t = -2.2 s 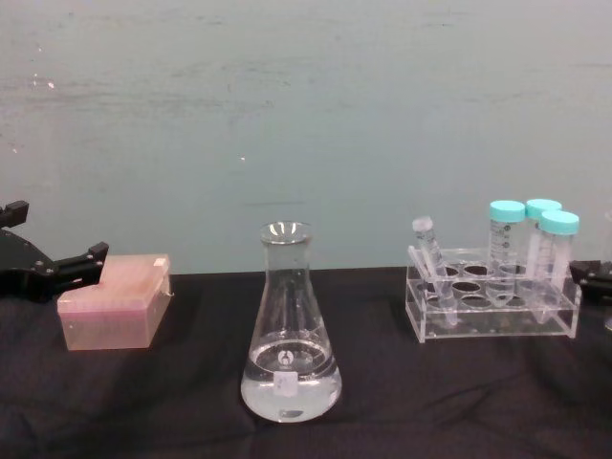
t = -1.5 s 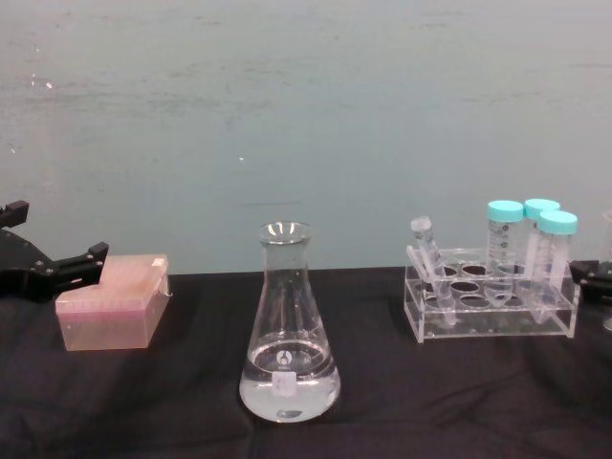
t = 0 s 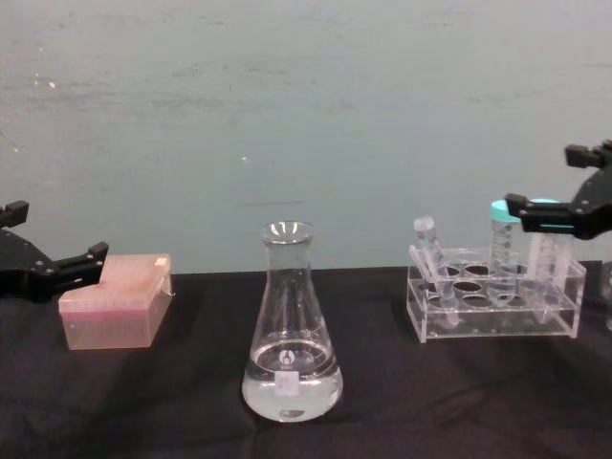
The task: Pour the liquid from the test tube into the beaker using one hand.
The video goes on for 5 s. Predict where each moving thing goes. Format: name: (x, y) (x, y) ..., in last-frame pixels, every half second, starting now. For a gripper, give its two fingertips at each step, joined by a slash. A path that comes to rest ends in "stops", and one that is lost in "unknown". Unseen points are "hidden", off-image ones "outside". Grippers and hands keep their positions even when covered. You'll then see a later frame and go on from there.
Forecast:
right gripper: (512, 203)/(570, 155) (468, 214)/(521, 168) (430, 227)/(478, 182) (417, 242)/(463, 198) (409, 258)/(454, 216) (409, 264)/(453, 222) (408, 266)/(453, 225) (404, 266)/(447, 225) (403, 263)/(442, 227) (406, 260)/(438, 230) (414, 254)/(435, 236)

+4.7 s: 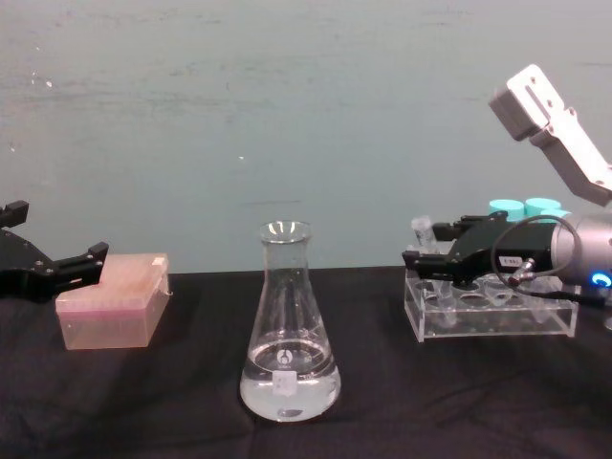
narrow clear test tube: (437, 273) (438, 271) (438, 270) (436, 248) (435, 205) (427, 167) (407, 160) (385, 161) (374, 167) (363, 173) (353, 179)
right gripper: (407, 258)/(436, 231) (417, 251)/(435, 238) (417, 251)/(435, 238) (415, 229)/(434, 217) (416, 188)/(433, 176) (407, 153)/(427, 139) (384, 149)/(405, 132) (361, 153)/(380, 133) (347, 164)/(362, 141) (334, 174)/(345, 149) (322, 185)/(330, 158)

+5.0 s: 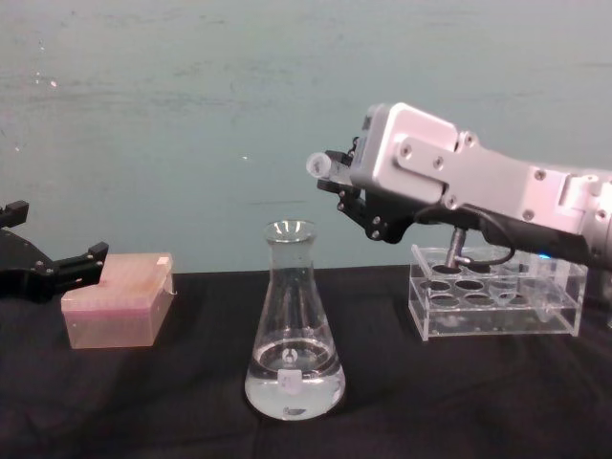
narrow clear test tube: (353, 179) (348, 188) (345, 197) (341, 196) (335, 192) (330, 183) (330, 175) (332, 169) (332, 166) (330, 166) (352, 165)
right gripper: (322, 185)/(330, 158) (318, 198)/(322, 170) (316, 209)/(318, 182) (315, 210)/(316, 182) (310, 209)/(310, 179) (308, 201)/(305, 172) (312, 195)/(305, 166) (316, 188)/(307, 160) (316, 185)/(307, 156) (315, 185)/(305, 158) (328, 176)/(328, 149)

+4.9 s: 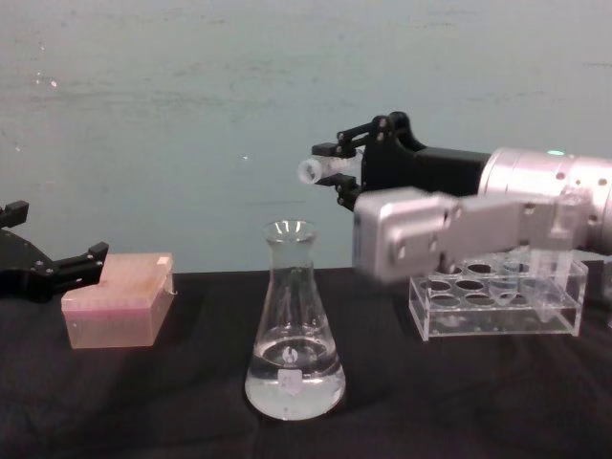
narrow clear test tube: (343, 165) (388, 165) (426, 171) (431, 198) (432, 220) (430, 235) (431, 247) (435, 265) (437, 272) stops
right gripper: (318, 180)/(317, 150) (365, 163)/(374, 143) (404, 154)/(422, 142) (410, 179)/(429, 168) (412, 202)/(430, 190) (408, 217)/(427, 206) (405, 223)/(426, 209) (399, 226)/(424, 207) (394, 231)/(428, 203) (393, 231)/(433, 197) (394, 227)/(435, 191)

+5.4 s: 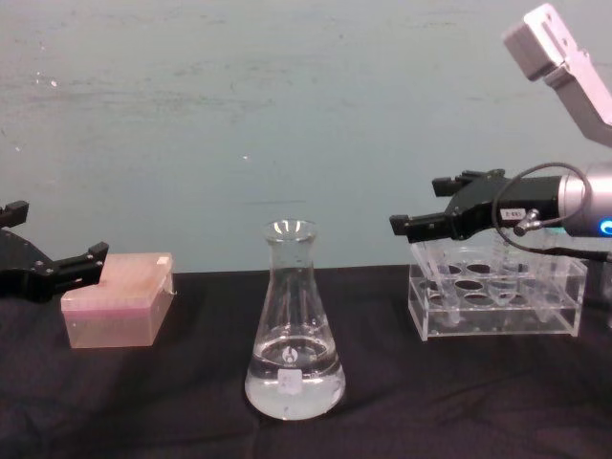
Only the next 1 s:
right gripper: (395, 224)/(437, 186) (407, 212)/(452, 176) (416, 202)/(465, 168)

